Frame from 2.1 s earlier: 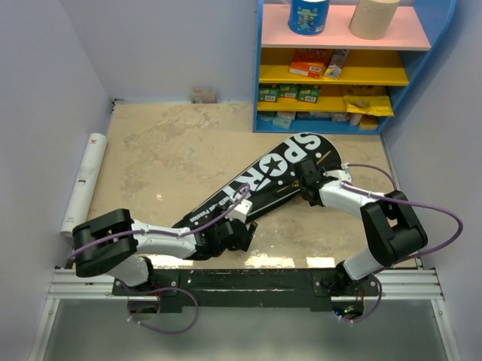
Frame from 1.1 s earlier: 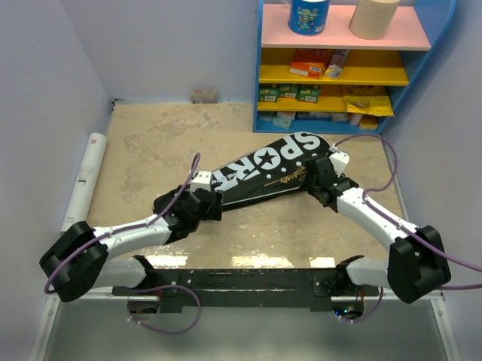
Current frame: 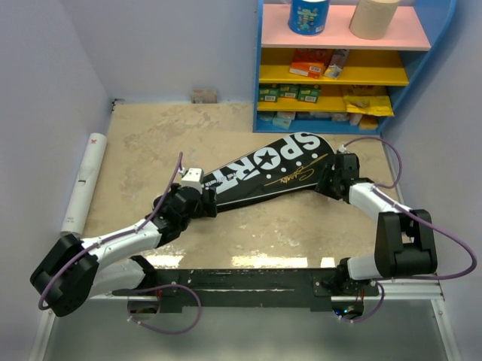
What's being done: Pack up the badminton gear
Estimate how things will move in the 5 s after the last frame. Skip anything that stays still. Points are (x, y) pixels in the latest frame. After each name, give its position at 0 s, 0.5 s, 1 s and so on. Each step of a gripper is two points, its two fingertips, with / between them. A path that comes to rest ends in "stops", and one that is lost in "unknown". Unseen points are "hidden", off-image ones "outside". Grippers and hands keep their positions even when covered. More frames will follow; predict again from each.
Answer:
black SPORT racket bag: (261, 171) (261, 171) (260, 171) (260, 170) (257, 173) (244, 177) (240, 184) (240, 193) (243, 196) (245, 194) (248, 187)
robot's left gripper: (190, 198)/(214, 201) (191, 198)/(216, 202) (192, 198)/(216, 201) (192, 198)/(217, 201) (194, 199)/(218, 203) (194, 201)/(218, 206) (198, 201)/(221, 207) (213, 200)/(235, 208) (230, 199)/(252, 208) (231, 197)/(253, 205) (225, 198)/(247, 206)
robot's right gripper: (316, 189)/(324, 192) (318, 191)/(323, 193) (315, 189)/(319, 190) (314, 189)/(314, 189) (314, 190)/(314, 190) (303, 200)/(303, 200) (294, 213)/(294, 213) (291, 235)/(291, 235) (291, 237)/(291, 237) (272, 237)/(272, 237) (240, 225)/(240, 225)

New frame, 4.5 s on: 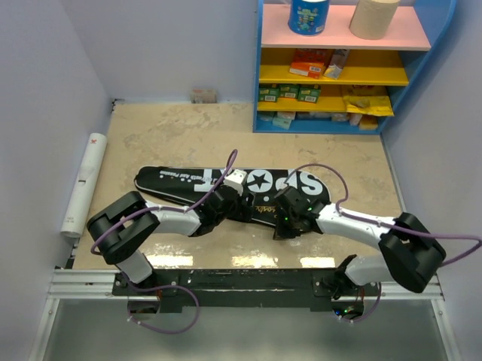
black SPORT racket bag: (245, 195) (248, 187) (252, 179) (268, 172) (276, 169) (279, 169) (292, 169) (303, 171) (306, 174) (322, 181) (328, 183)
robot's left gripper: (231, 197)/(253, 205) (225, 198)/(247, 206) (219, 189)/(243, 196) (193, 184)/(219, 186) (166, 181)/(191, 176) (172, 183)/(196, 177) (187, 190)/(210, 186) (201, 199)/(224, 199) (205, 210)/(227, 209) (230, 232)/(248, 236) (244, 240)/(260, 246)
robot's right gripper: (274, 238)/(274, 238) (241, 225)/(241, 225) (250, 217)/(250, 217) (300, 195)/(300, 195) (301, 195)/(301, 195) (300, 195)/(300, 195) (268, 201)/(268, 201) (223, 216)/(223, 216) (220, 225)/(220, 225) (242, 241)/(242, 241) (253, 248)/(253, 248)

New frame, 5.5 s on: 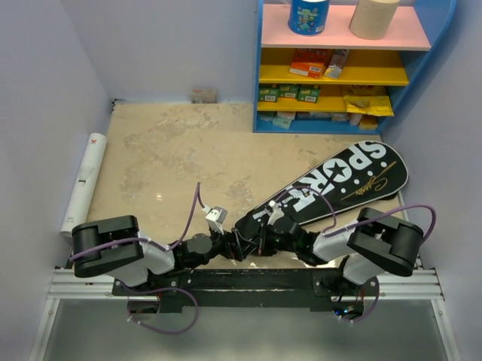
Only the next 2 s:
robot's left gripper: (242, 238)/(258, 246) (241, 237)/(258, 246) (249, 236)/(265, 247) (240, 232)/(258, 245) (214, 205)/(238, 215)
robot's right gripper: (242, 250)/(242, 250) (239, 254)/(243, 254) (249, 252)/(258, 250) (257, 236)/(270, 235) (263, 201)/(289, 201)

